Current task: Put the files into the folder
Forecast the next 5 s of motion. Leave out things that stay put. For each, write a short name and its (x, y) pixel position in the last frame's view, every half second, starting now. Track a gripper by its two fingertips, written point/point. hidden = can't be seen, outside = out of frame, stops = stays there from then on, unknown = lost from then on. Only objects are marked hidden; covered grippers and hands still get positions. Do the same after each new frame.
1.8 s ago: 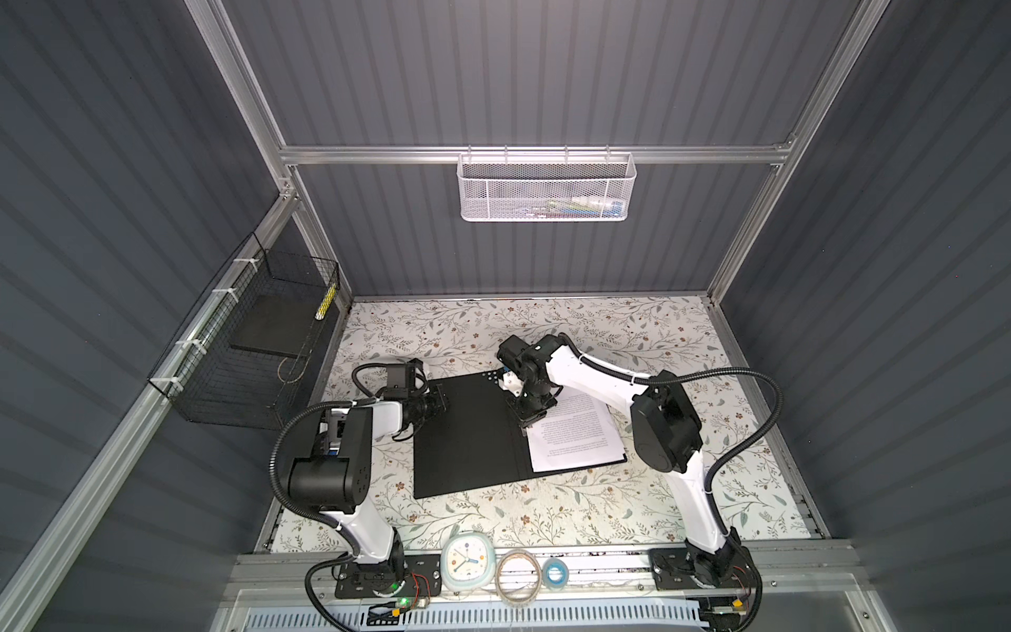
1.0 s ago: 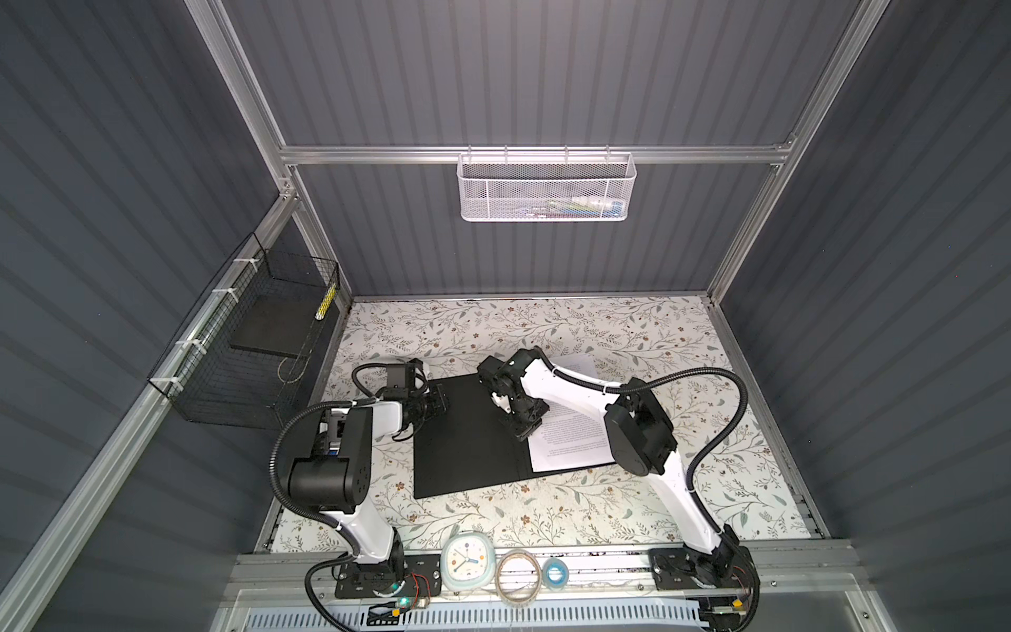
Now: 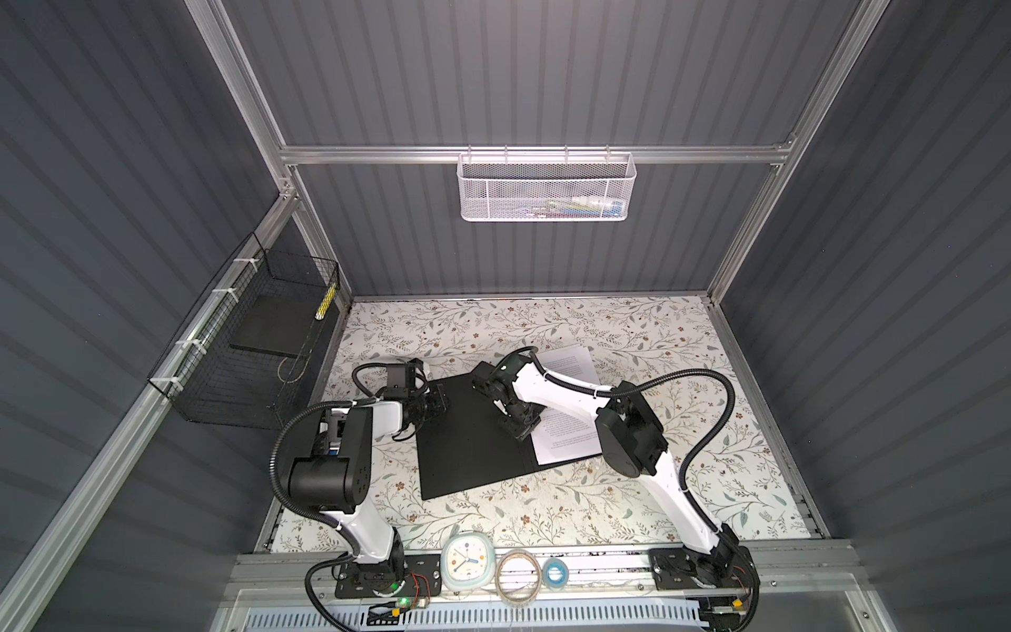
robot's left gripper: (448, 402)/(448, 401) (448, 402)/(449, 402) (448, 402)/(449, 401) (448, 401)/(449, 401) (445, 407)/(450, 404) (408, 454)/(441, 434) (414, 455)/(446, 435) (433, 442)/(465, 428) stops
robot's right gripper: (529, 430)/(530, 429) (523, 424)/(524, 423) (535, 425)/(536, 425) (536, 417)/(538, 415) (553, 411)/(568, 406) (577, 415)/(599, 410) (599, 413)/(622, 412) (589, 417)/(610, 412) (538, 407)/(558, 399) (528, 404)/(542, 398) (531, 410)/(541, 404)

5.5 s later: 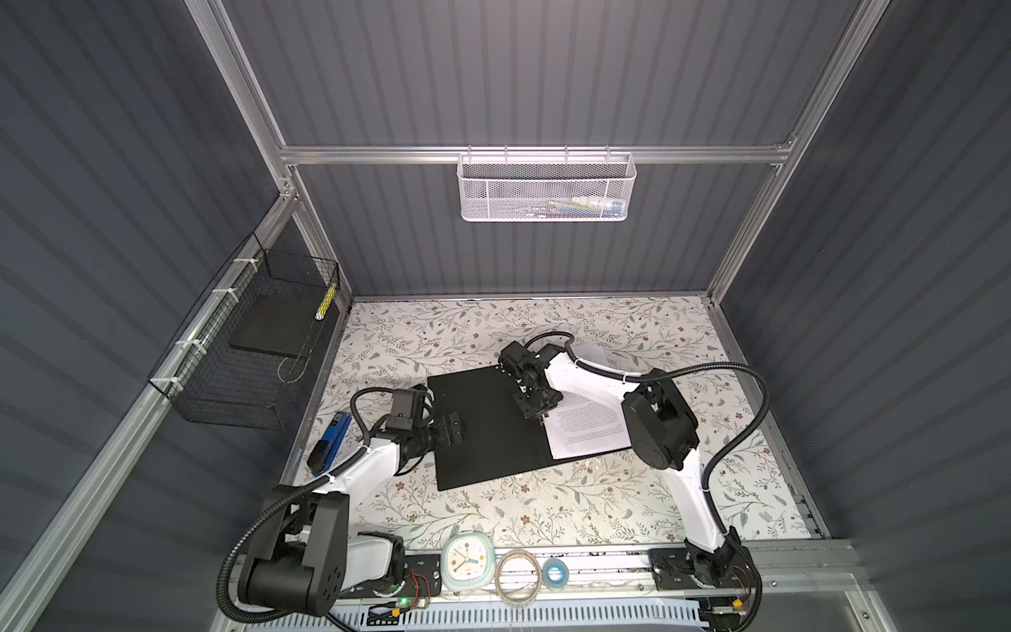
blue folder with black interior: (529, 412) (529, 412) (529, 412) (529, 412) (529, 412) (531, 413) (538, 412) (548, 401) (552, 395) (542, 397) (536, 413)
white printed paper sheets: (580, 400) (580, 400) (580, 400) (580, 400) (580, 400) (583, 402) (592, 402) (603, 390) (609, 381) (596, 382) (585, 404)
robot's left gripper: (433, 439)/(466, 428) (433, 438)/(466, 427) (433, 436)/(467, 425) (429, 426)/(463, 415) (426, 426)/(461, 415) (425, 420)/(460, 409) (425, 415)/(459, 403) (425, 407)/(457, 395) (449, 406)/(474, 397) (460, 405)/(480, 398) (459, 401)/(480, 395)
robot's right gripper: (531, 413)/(540, 408) (531, 413)/(539, 408) (533, 412)/(539, 408) (533, 412)/(539, 409) (534, 411)/(538, 409) (534, 410)/(538, 408) (542, 408)/(546, 407) (562, 390)/(565, 389) (571, 382)/(573, 381) (556, 383)/(559, 382) (538, 415)/(540, 414)

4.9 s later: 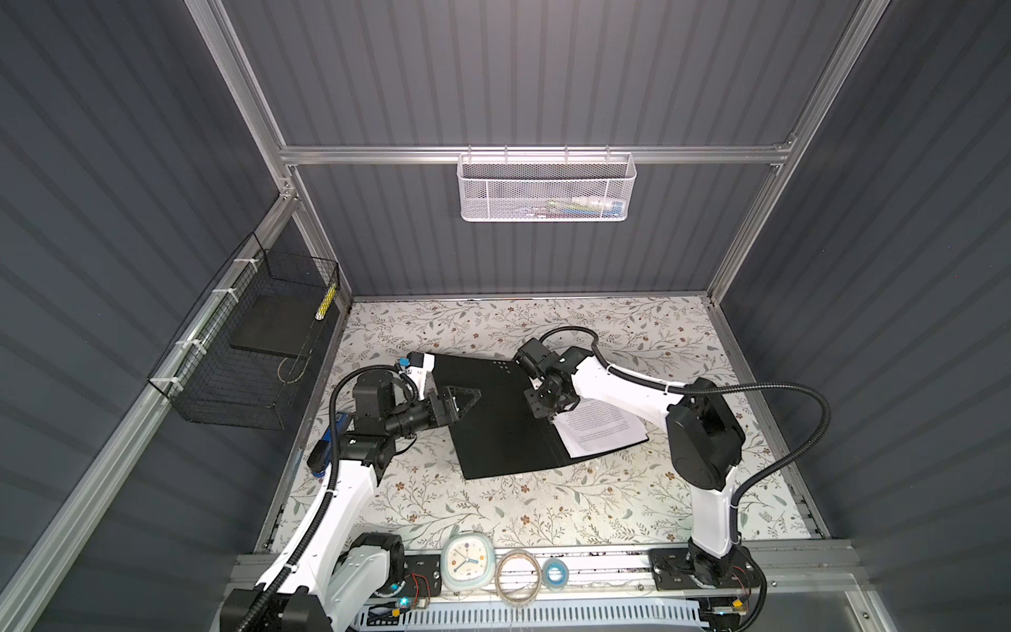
blue folder with black interior: (534, 411) (543, 423) (551, 419) (561, 412) (572, 411) (573, 414) (583, 414) stops
robot's left gripper: (459, 400)/(480, 394) (459, 394)/(481, 387) (463, 378)/(485, 372) (503, 365)/(529, 363) (539, 357)/(567, 358) (547, 324)/(577, 328) (524, 317)/(560, 320) (404, 349)/(445, 338) (392, 392)/(432, 378) (400, 398)/(439, 384) (393, 392)/(429, 375)
robot's right gripper: (541, 408)/(544, 407) (527, 431)/(537, 428) (552, 393)/(570, 390) (630, 400)/(648, 411) (651, 384)/(670, 393) (656, 373)/(674, 380) (630, 376)/(646, 375) (584, 395)/(585, 395) (575, 408)/(576, 408) (572, 416)/(573, 416) (581, 395)/(582, 395)

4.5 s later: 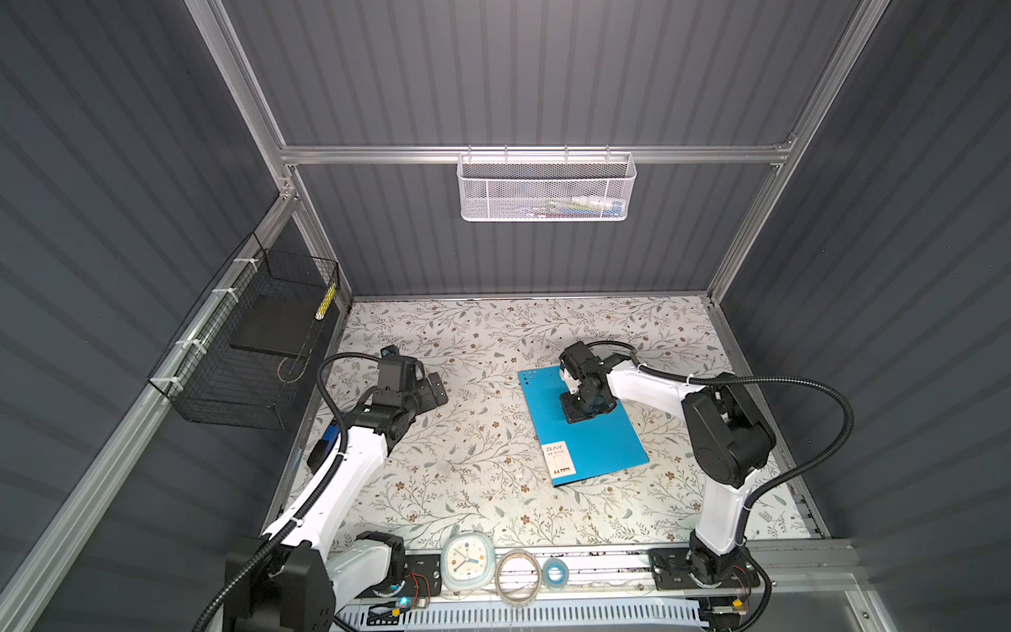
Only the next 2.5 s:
robot's left gripper: (400, 399)/(439, 384) (394, 393)/(431, 378) (359, 358)/(402, 344) (377, 397)/(416, 389) (392, 386)/(428, 382) (392, 386)/(429, 382)
robot's right gripper: (572, 416)/(573, 416) (578, 401)/(579, 401) (674, 339)/(682, 339) (676, 396)/(687, 398) (662, 381)/(701, 387) (661, 374)/(700, 380)

